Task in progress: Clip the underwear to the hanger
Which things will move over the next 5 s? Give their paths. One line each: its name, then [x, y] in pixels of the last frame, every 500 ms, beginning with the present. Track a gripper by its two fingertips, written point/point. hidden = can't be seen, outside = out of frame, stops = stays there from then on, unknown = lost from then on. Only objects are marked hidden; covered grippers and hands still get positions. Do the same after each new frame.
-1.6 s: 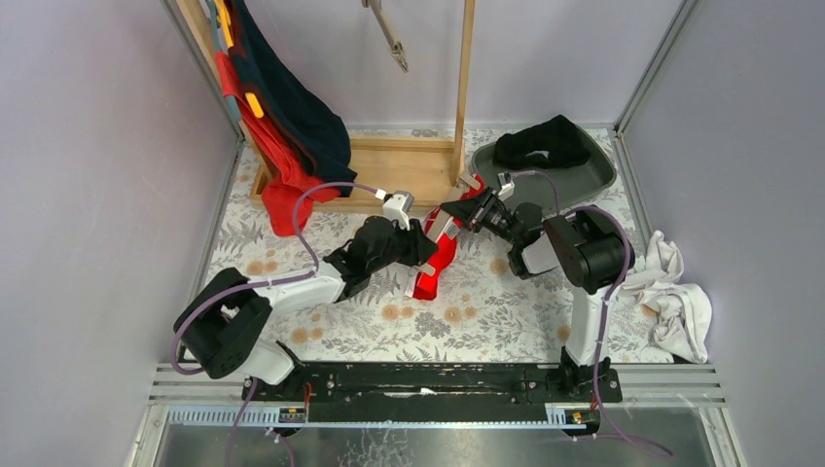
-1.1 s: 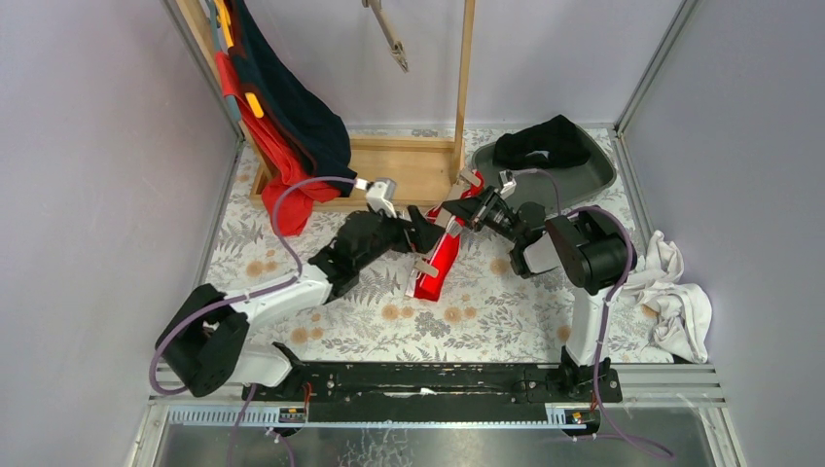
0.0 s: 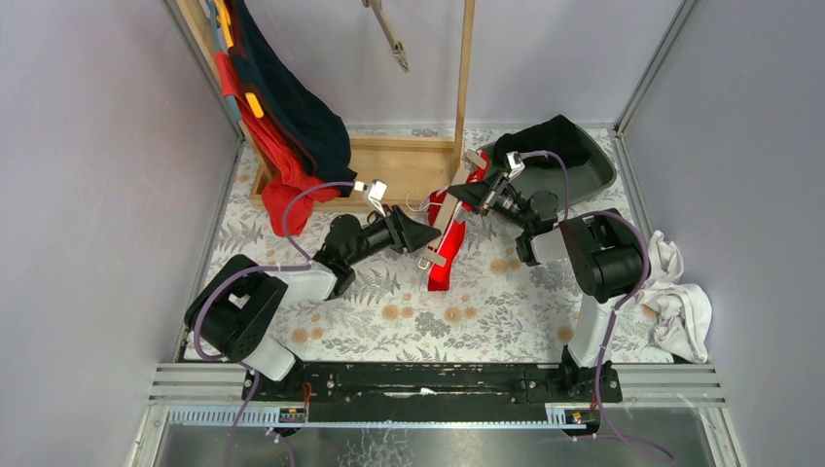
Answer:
red underwear with white trim: [450, 228] [451, 228] [451, 226] [450, 224] [450, 224] [451, 218] [452, 208] [422, 169] [374, 133] [345, 118] [332, 66]
wooden clip hanger: [449, 209] [449, 207] [448, 206] [447, 204] [447, 204] [444, 198] [439, 188] [405, 158] [357, 81] [336, 51] [318, 16]
robot's left gripper: [433, 229]/[440, 231] [442, 227]/[447, 228] [445, 227]/[446, 228] [444, 226]/[446, 227] [439, 231]/[442, 232] [437, 231]/[437, 231] [430, 222]/[431, 222] [399, 185]/[400, 185] [352, 108]/[353, 108] [330, 81]/[331, 81] [316, 39]/[317, 39]
robot's right gripper: [448, 189]/[448, 190] [447, 189]/[447, 190] [448, 186]/[447, 187] [447, 183]/[447, 184] [448, 183]/[448, 184] [450, 181]/[449, 182] [455, 174]/[450, 183] [466, 174]/[460, 186] [470, 177]/[480, 183] [471, 190]/[487, 196] [470, 192]/[485, 198]

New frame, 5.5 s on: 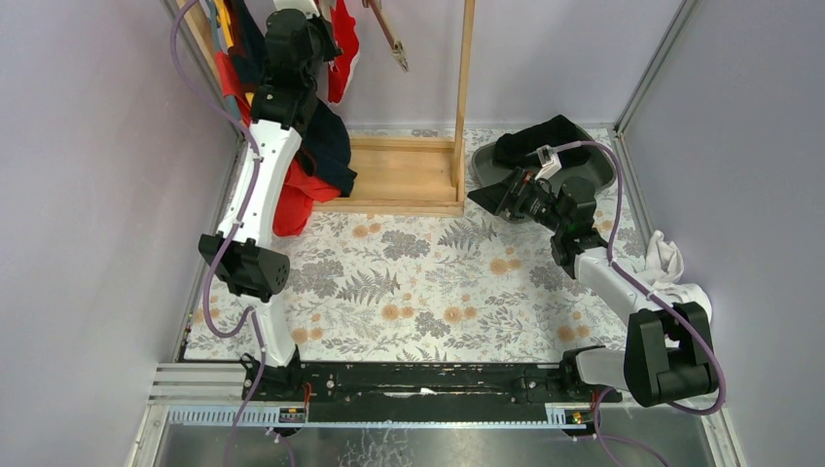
red underwear with white trim: [340, 46] [339, 39] [339, 59] [337, 99] [345, 101] [335, 90] [327, 77] [321, 80] [331, 78] [334, 80] [338, 82]
wooden clip hanger: [325, 6] [325, 8] [327, 21] [330, 28] [325, 26] hidden [318, 26] [315, 26] [319, 26] stops
robot's left gripper: [320, 21]/[321, 20] [318, 9]/[319, 9] [312, 6]/[319, 4] [299, 3]/outside [259, 27]/[295, 17] [366, 34]/[408, 32] [382, 51]/[426, 46] [377, 50]/[420, 43] [397, 37]/[405, 35] [378, 39]/[387, 38] [372, 27]/[382, 26]
robot's right gripper: [469, 193]/[483, 199] [469, 194]/[482, 199] [469, 194]/[482, 200] [469, 193]/[482, 199] [456, 184]/[476, 186] [449, 171]/[479, 167] [468, 196]/[502, 194] [471, 202]/[505, 200] [480, 198]/[515, 199] [492, 142]/[526, 146] [487, 140]/[518, 139]

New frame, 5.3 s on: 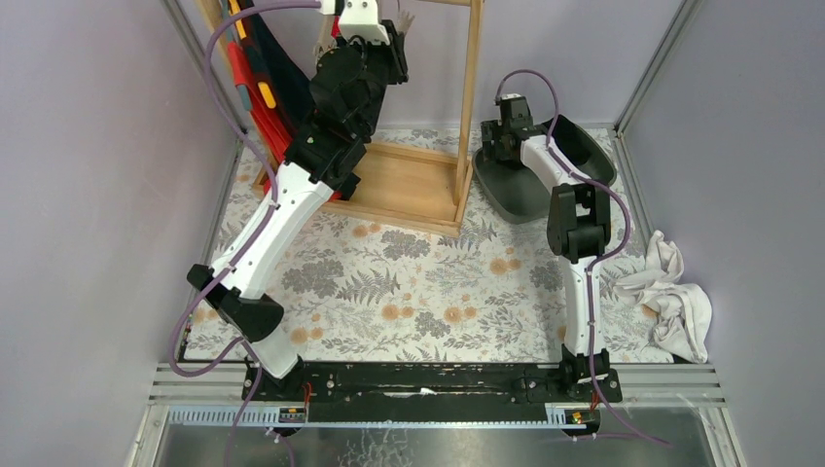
wooden clip hanger: [400, 31] [405, 28] [393, 22] [373, 31] [358, 39] [353, 53] [348, 74] [378, 135] [384, 161] [388, 184] [387, 190]
black underwear: [543, 144] [543, 144] [543, 144] [543, 144] [543, 141] [533, 139] [511, 159] [524, 200] [503, 228] [483, 252] [483, 252]
robot's left gripper: [387, 32]/[397, 32] [394, 27]/[404, 27] [387, 18]/[397, 18] [357, 29]/[367, 30] [337, 41]/[347, 42] [334, 56]/[344, 57] [326, 79]/[335, 80] [357, 137]/[365, 138] [371, 172]/[378, 173] [370, 188]/[377, 189] [367, 193]/[373, 193]
robot's right gripper: [488, 153]/[517, 152] [488, 155]/[517, 154] [488, 159]/[515, 158] [500, 156]/[508, 156] [520, 147]/[520, 147] [550, 97]/[550, 97] [527, 108]/[527, 108] [543, 156]/[543, 156] [514, 194]/[514, 194] [453, 196]/[482, 195] [465, 224]/[492, 221]

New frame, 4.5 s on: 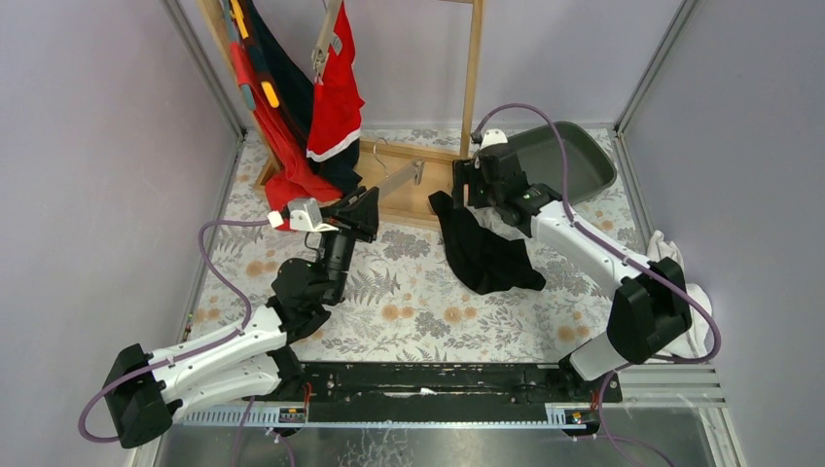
wooden clip hanger: [388, 184] [387, 190] [385, 195] [398, 193] [410, 192] [417, 191] [425, 191] [433, 193] [442, 198] [450, 202] [451, 203]
robot's left gripper: [370, 189]/[377, 189] [366, 194]/[373, 194] [363, 204]/[368, 203] [379, 205]/[384, 204] [390, 198]/[395, 197] [395, 196]/[401, 195] [410, 204]/[416, 205] [397, 201]/[422, 204] [397, 206]/[426, 213] [412, 225]/[436, 233] [421, 244]/[441, 250]
robot's right gripper: [452, 193]/[482, 191] [465, 226]/[492, 223] [439, 208]/[464, 206] [420, 197]/[438, 201] [414, 176]/[422, 197] [413, 170]/[416, 195] [418, 167]/[418, 176] [427, 170]/[427, 179] [433, 178]/[436, 186] [438, 183]/[444, 188] [438, 189]/[445, 193]

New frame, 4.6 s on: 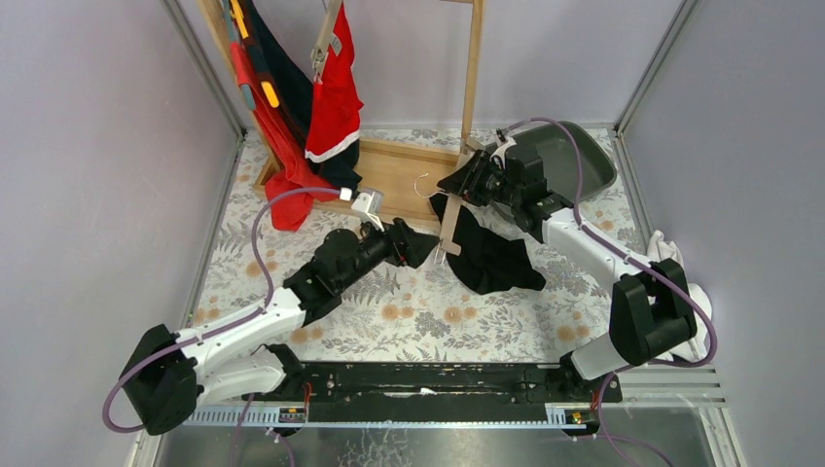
robot's left gripper: [417, 232]/[439, 239] [421, 247]/[441, 252] [418, 242]/[438, 246] [413, 241]/[432, 244] [399, 228]/[414, 231] [413, 238]/[425, 242] [419, 241]/[429, 244] [426, 239]/[433, 241] [434, 237]/[437, 238] stops

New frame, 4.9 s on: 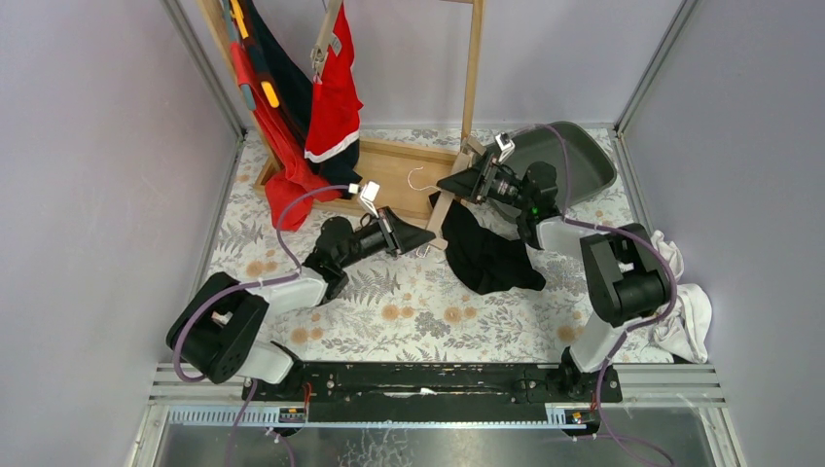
wooden clip hanger: [446, 197] [420, 187] [402, 181] [394, 181] [389, 181] [386, 183] [383, 184] [380, 186] [378, 187] stops
black underwear: [483, 252] [483, 252] [483, 252] [482, 252] [481, 252] [479, 252] [476, 254] [468, 263] [461, 271] stops
robot's left gripper: [433, 233]/[434, 233] [414, 231]/[415, 231] [396, 223]/[397, 222] [393, 221]/[394, 220] [389, 223]/[390, 222] [387, 224]/[388, 223] [386, 224]/[387, 224] [385, 226]/[386, 225] [381, 228]/[382, 228] [375, 227]/[376, 226] [375, 226]/[376, 226]
robot's right gripper: [438, 182]/[441, 189] [460, 216]/[475, 218] [477, 272]/[489, 273] [478, 290]/[494, 290] [475, 290]/[493, 291] [470, 285]/[486, 286] [477, 286]/[477, 286] [454, 302]/[454, 302] [432, 307]/[432, 307] [415, 298]/[433, 292] [431, 279]/[444, 276]

